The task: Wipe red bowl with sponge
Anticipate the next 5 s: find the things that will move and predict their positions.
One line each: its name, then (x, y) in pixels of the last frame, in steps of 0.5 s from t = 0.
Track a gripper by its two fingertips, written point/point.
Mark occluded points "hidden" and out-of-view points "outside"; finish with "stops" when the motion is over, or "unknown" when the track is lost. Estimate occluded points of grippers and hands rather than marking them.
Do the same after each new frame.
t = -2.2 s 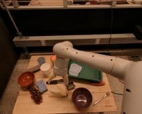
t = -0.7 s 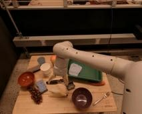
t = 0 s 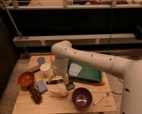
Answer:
robot's right gripper: (66, 84)/(49, 83) (63, 74)/(48, 76) (55, 72)/(41, 79) (50, 75)/(38, 84) (50, 75)/(38, 83) (50, 75)/(38, 83) (46, 75)/(34, 84) (47, 76)/(36, 85) (48, 77)/(37, 86) (47, 77)/(35, 86) (45, 77)/(33, 84)

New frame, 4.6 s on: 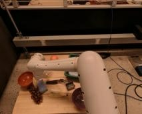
blue sponge: (42, 87) (42, 87) (42, 87) (42, 87) (43, 86) (44, 83) (40, 77) (34, 70) (32, 71) (30, 72) (28, 73)
robot's right gripper: (46, 77)/(35, 85) (45, 77)/(33, 84) (45, 78)/(33, 85) (47, 79)/(35, 86) (43, 81)/(39, 84) (40, 81)/(40, 81) (37, 73)/(36, 74) (30, 67)/(29, 68) (27, 68)/(27, 69) (25, 70)/(24, 71) (24, 71)/(23, 72)

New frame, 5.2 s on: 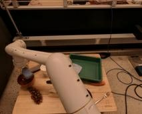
blue sponge: (27, 73) (24, 75) (22, 78) (22, 80) (25, 80) (30, 79) (33, 74) (29, 72) (23, 75) (25, 77) (29, 78)
robot's right gripper: (23, 71)/(22, 72) (19, 73)/(19, 74) (17, 76)/(16, 77) (17, 79)/(16, 79) (20, 79)/(19, 80) (26, 78)/(25, 78) (29, 72)/(28, 73) (25, 71)/(24, 71) (18, 73)/(18, 74) (18, 79)/(17, 80) (26, 77)/(25, 78)

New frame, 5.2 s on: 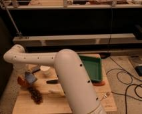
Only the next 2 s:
blue sponge: (31, 78) (30, 74) (25, 75) (23, 78) (24, 80)
robot's right gripper: (26, 77)/(25, 77) (27, 72)/(26, 72) (20, 72)/(19, 73) (16, 78)/(16, 78) (22, 79)/(21, 79)

